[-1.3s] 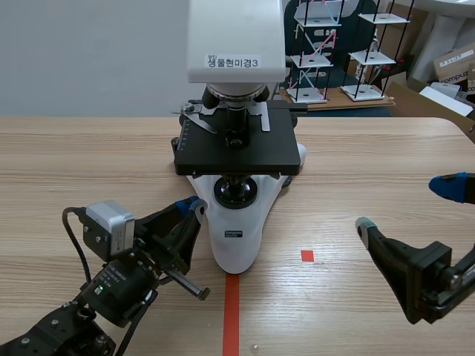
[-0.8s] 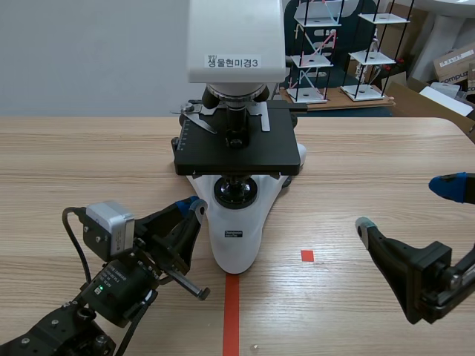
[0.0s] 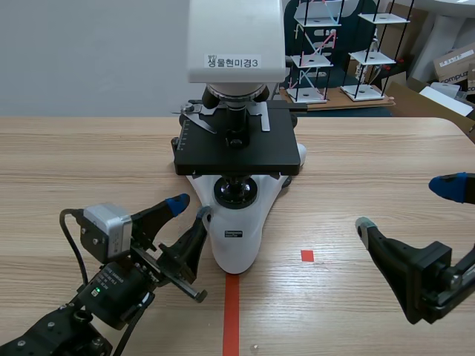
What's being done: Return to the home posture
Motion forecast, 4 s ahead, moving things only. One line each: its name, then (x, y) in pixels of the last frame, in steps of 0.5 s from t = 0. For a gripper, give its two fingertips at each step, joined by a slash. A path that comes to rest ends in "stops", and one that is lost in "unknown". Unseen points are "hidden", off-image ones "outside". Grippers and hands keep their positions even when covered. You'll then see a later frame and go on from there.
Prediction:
left gripper: (186, 198)/(208, 210) (127, 217)/(180, 252) (109, 188)/(168, 243) (93, 192)/(154, 254) (87, 205)/(152, 268) stops

